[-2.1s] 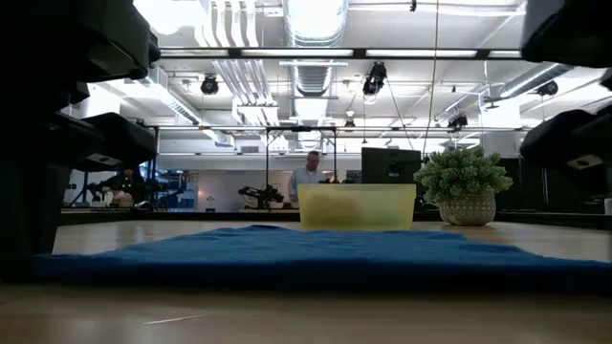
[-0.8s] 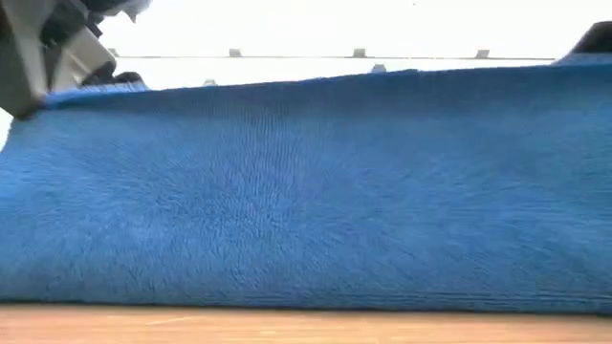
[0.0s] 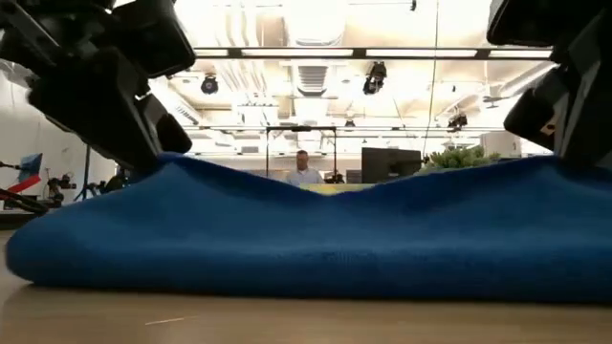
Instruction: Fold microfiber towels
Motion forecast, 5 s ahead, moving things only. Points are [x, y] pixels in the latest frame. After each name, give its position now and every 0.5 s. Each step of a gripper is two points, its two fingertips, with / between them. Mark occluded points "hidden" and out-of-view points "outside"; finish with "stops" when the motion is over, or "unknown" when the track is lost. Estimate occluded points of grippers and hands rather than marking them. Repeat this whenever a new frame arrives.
blue microfiber towel: [320, 239] [334, 242] [339, 239] [334, 241] [320, 247] [320, 247] [318, 247] [308, 247] [319, 247] stops
robot's left gripper: [158, 167]/[158, 167] [194, 179]/[194, 179] [192, 189]/[192, 189] [207, 194]/[207, 194] [189, 218]/[186, 216] [195, 192]/[192, 188] [167, 237]/[167, 237] [134, 244]/[134, 244] [211, 144]/[211, 144] [392, 198]/[392, 198] [400, 234]/[400, 234]
robot's right gripper: [567, 170]/[567, 170] [520, 188]/[520, 188] [480, 201]/[480, 201] [474, 220]/[474, 220] [449, 217]/[449, 218] [418, 155]/[420, 165] [420, 236]/[420, 236] [414, 239]/[414, 239] [422, 169]/[422, 169] [445, 68]/[445, 68] [407, 79]/[407, 79]

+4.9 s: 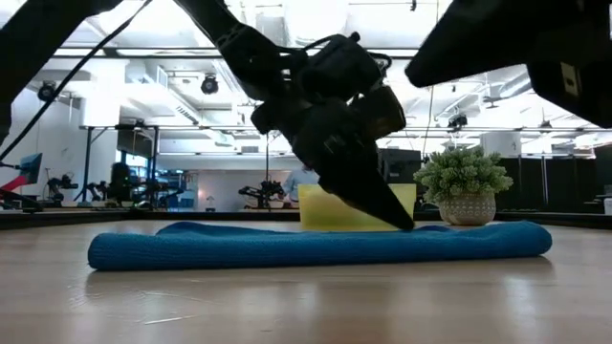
blue microfiber towel: [319, 247] [320, 244] [315, 244] [307, 246] [288, 255] [312, 262] [312, 262] [313, 261] [319, 260] stops
robot's left gripper: [408, 223]/[408, 223] [377, 242]/[377, 242] [347, 185]/[347, 185] [201, 237]/[201, 237] [177, 269]/[177, 269] [253, 190]/[253, 190] [307, 204]/[307, 204] [282, 228]/[282, 228] [276, 232]/[276, 232] [282, 171]/[282, 171] [143, 104]/[143, 104]
robot's right gripper: [414, 78]/[414, 78] [421, 114]/[421, 114] [381, 152]/[381, 152] [379, 232]/[379, 232] [368, 239]/[368, 239] [359, 186]/[359, 186] [335, 184]/[335, 184] [392, 249]/[392, 249] [435, 275]/[435, 275] [459, 135]/[459, 135] [487, 142]/[466, 146]

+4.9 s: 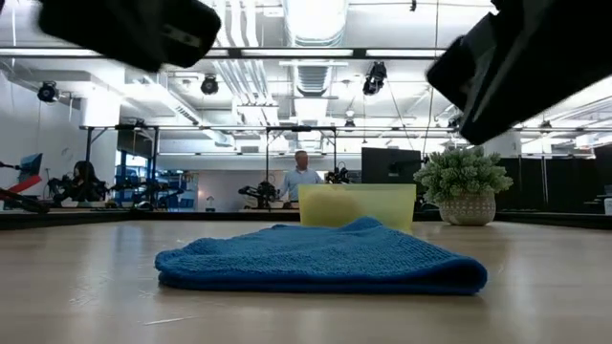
blue microfiber towel: [321, 259] [321, 259] [317, 260] [308, 263] [311, 265] [311, 265] [304, 265] [303, 248] [302, 232] [301, 215] [268, 227]
robot's left gripper: [168, 72]/[168, 72] [183, 216]/[128, 227] [200, 273]/[119, 301] [163, 304]/[129, 316] [165, 305]/[147, 312] [166, 308]/[140, 318] [142, 318]/[141, 319] [108, 258]/[108, 258] [16, 62]/[16, 62] [182, 148]/[182, 148] [204, 174]/[204, 174]
robot's right gripper: [480, 133]/[472, 137] [520, 194]/[447, 180] [474, 220]/[422, 202] [491, 234]/[430, 216] [479, 202]/[413, 186] [459, 306]/[391, 272] [450, 316]/[444, 313] [488, 217]/[488, 217] [510, 87]/[510, 87] [448, 144]/[448, 144] [367, 169]/[367, 169]

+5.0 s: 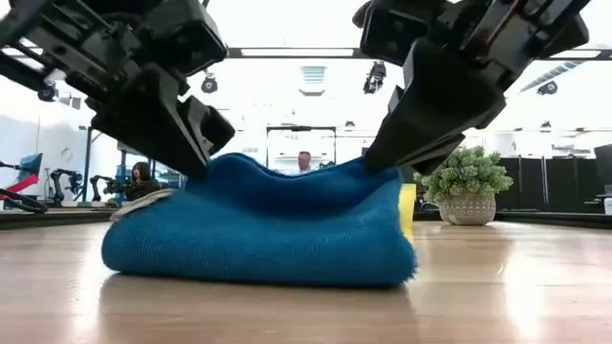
blue microfiber towel: [268, 227] [273, 229] [298, 222] [298, 220] [288, 228] [286, 230] [288, 231] [291, 231] [292, 229] [293, 215] [294, 193]
robot's left gripper: [204, 174]/[204, 174] [228, 188]/[228, 188] [252, 188]/[252, 188] [250, 201]/[250, 201] [255, 194]/[258, 195] [274, 209]/[275, 208] [280, 236]/[280, 236] [276, 241]/[277, 241] [276, 242]/[277, 241] [284, 190]/[284, 190] [280, 94]/[277, 82]
robot's right gripper: [367, 169]/[367, 169] [361, 183]/[361, 183] [374, 180]/[374, 180] [358, 188]/[358, 188] [341, 180]/[350, 186] [358, 171]/[354, 180] [349, 203]/[333, 196] [363, 257]/[347, 234] [370, 268]/[364, 258] [343, 203]/[343, 203] [324, 130]/[324, 130]

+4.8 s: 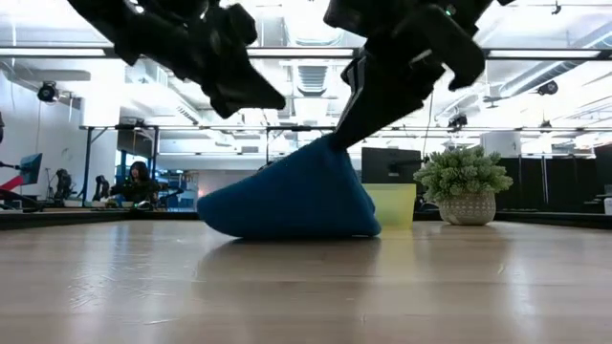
blue microfiber towel: [295, 197] [292, 187] [291, 180] [281, 161] [294, 145] [326, 140] [349, 139] [340, 161] [344, 180] [347, 186] [351, 198]
robot's left gripper: [284, 110]/[284, 108] [274, 123]/[265, 101] [242, 196]/[235, 185] [243, 134]/[243, 133] [279, 68]/[279, 68] [309, 73]/[309, 73] [335, 107]/[335, 107] [326, 128]/[326, 128] [338, 152]/[338, 152] [337, 163]/[338, 163] [336, 165]/[336, 161]
robot's right gripper: [332, 151]/[332, 151] [315, 119]/[315, 119] [312, 112]/[312, 112] [320, 106]/[320, 107] [342, 66]/[342, 66] [367, 75]/[367, 75] [383, 106]/[383, 106] [370, 136]/[370, 136] [384, 163]/[384, 163] [382, 179]/[382, 179] [380, 177]/[383, 180]

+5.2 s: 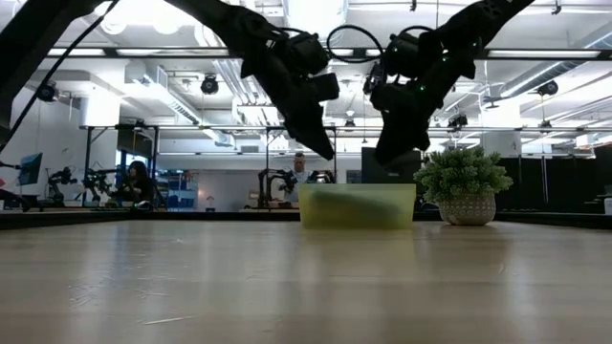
robot's left gripper: [330, 157]/[331, 154] [319, 183]/[320, 183] [312, 95]/[312, 95] outside outside outside [160, 3]/[160, 3] [169, 13]/[169, 13] [161, 32]/[161, 32] [171, 81]/[171, 81] [167, 126]/[167, 126]
robot's right gripper: [375, 160]/[380, 165] [377, 204]/[377, 204] [375, 111]/[375, 111] outside outside outside outside outside outside outside/[497, 7] [474, 54]/[472, 63]

